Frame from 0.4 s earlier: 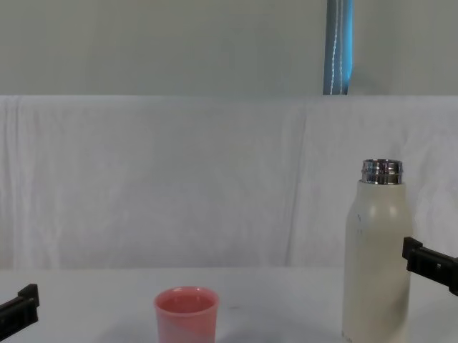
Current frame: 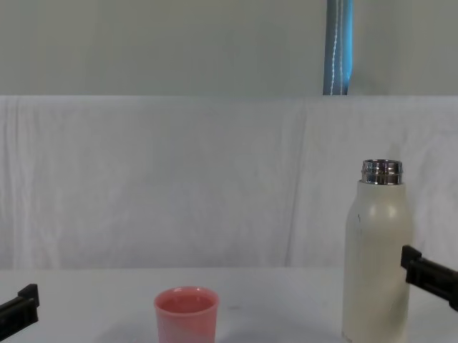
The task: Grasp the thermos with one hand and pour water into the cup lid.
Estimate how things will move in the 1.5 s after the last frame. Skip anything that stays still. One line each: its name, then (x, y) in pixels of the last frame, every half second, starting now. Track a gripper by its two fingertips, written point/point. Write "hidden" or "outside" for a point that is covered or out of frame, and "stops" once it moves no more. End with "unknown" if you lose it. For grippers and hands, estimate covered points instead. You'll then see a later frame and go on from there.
robot's right gripper: (405, 244)/outside (390, 270)/outside (368, 286)/(435, 269) (357, 292)/(423, 274)

